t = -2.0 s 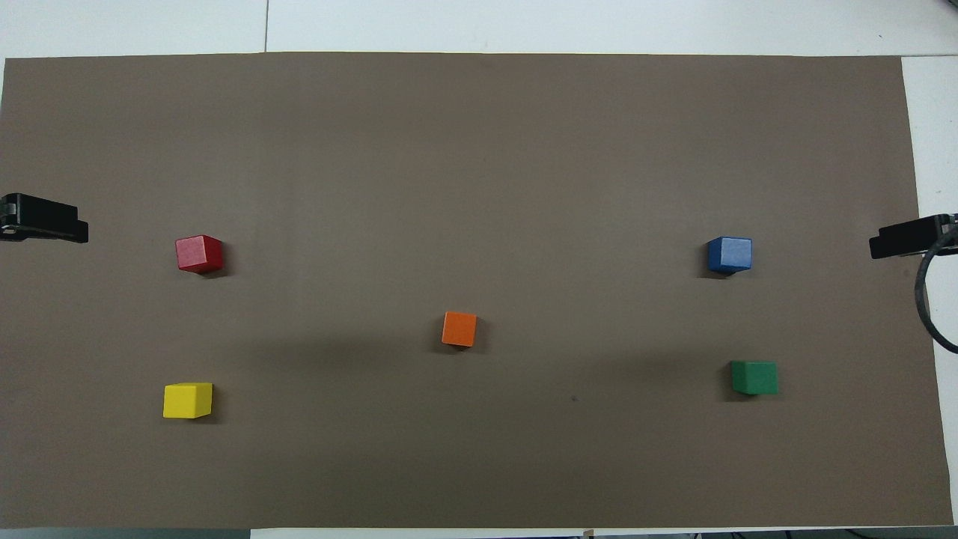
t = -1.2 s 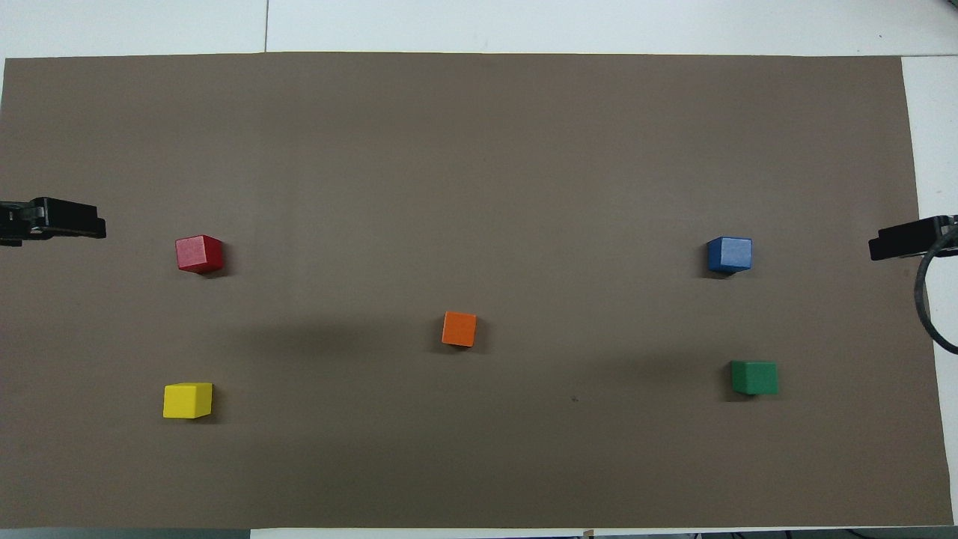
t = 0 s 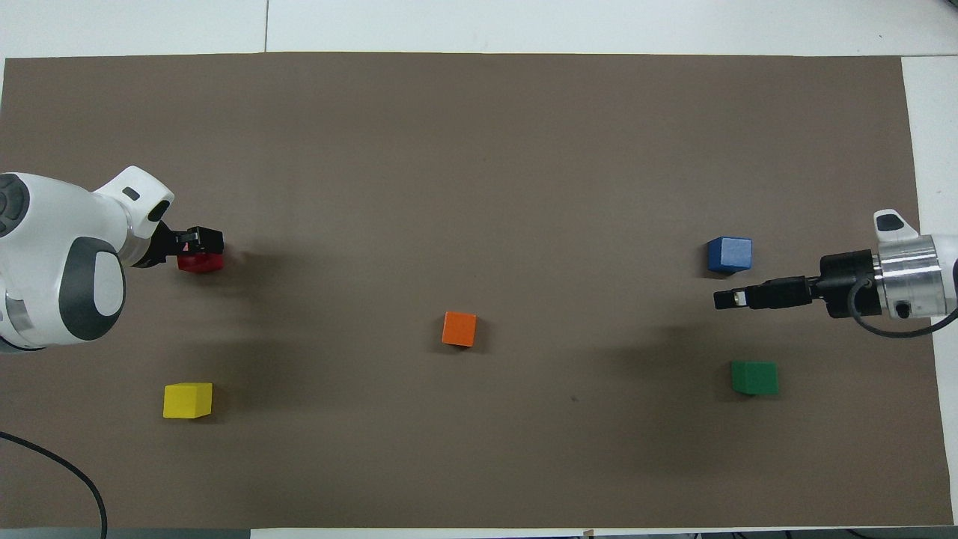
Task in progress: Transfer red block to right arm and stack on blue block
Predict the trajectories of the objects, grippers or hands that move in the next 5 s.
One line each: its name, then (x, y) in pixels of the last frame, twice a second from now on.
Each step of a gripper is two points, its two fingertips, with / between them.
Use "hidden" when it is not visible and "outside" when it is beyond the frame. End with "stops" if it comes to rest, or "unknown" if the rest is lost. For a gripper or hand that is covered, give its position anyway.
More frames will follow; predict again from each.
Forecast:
red block: (199, 255) (198, 254) (192, 247) (237, 249) (285, 263) (478, 293) (511, 292) (498, 290) stops
robot's left gripper: (212, 246)/(159, 255) (212, 250)/(177, 257) (204, 236)/(175, 251) (251, 233)/(232, 268) (341, 250)/(332, 298) (487, 270)/(490, 316) (507, 265)/(517, 310) (493, 265)/(504, 309) (495, 268)/(506, 312) (493, 267)/(504, 312) (397, 246)/(400, 327)
robot's right gripper: (735, 296)/(718, 300) (680, 305)/(688, 308) (608, 315)/(643, 315) (589, 335)/(647, 330) (547, 321)/(613, 312) (511, 308)/(568, 298) (484, 301)/(539, 289) (478, 300)/(533, 288) (478, 293)/(511, 284) (476, 292)/(509, 284) (475, 283)/(508, 275)

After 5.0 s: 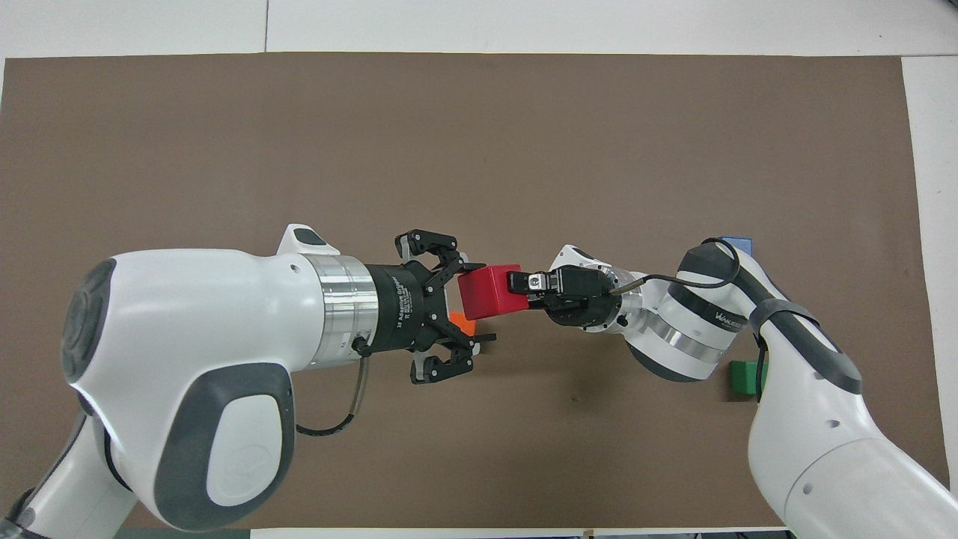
red block: (493, 292) (482, 269) (474, 260) (520, 246) (565, 251) (667, 252) (718, 258) (740, 256) (753, 255) (748, 253) (745, 252)
robot's left gripper: (408, 249)/(412, 330) (238, 231)/(222, 304) (101, 240)/(48, 291) (60, 233)/outside (82, 224)/outside (75, 234)/outside (72, 237)/outside (92, 237)/(7, 245) (115, 238)/(30, 242) (128, 239)/(43, 241) (123, 239)/(38, 241)
robot's right gripper: (475, 283)/(508, 275) (465, 265)/(490, 257) (470, 252)/(478, 245) (521, 243)/(517, 240) (596, 245)/(578, 246) (690, 240)/(657, 245) (758, 254)/(720, 258) (769, 252)/(733, 256) (771, 249)/(736, 253) (765, 243)/(730, 247) (767, 244)/(726, 246)

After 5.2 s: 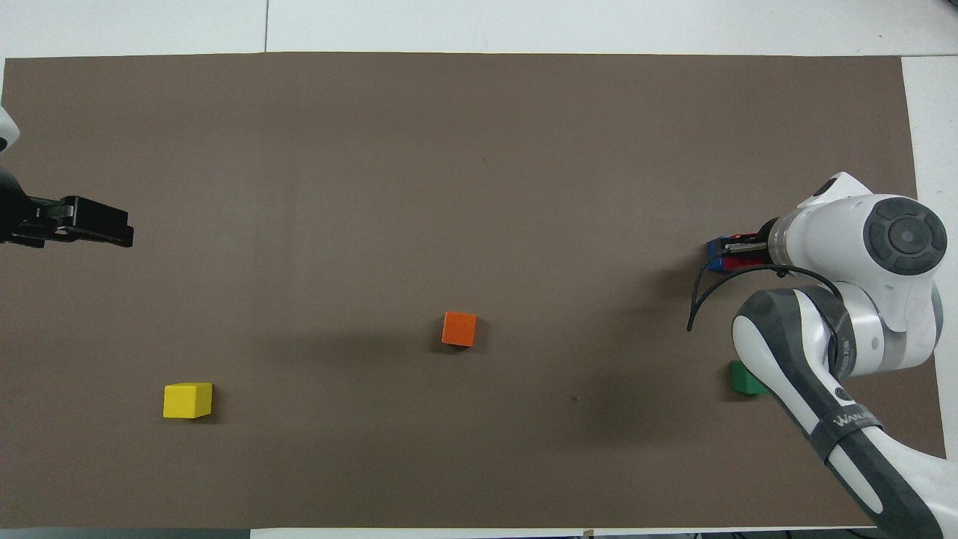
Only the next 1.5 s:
robot's right gripper: (777, 243)/(720, 247) (799, 238)/(736, 242) (857, 230)/(784, 238) (936, 244)/(852, 249)

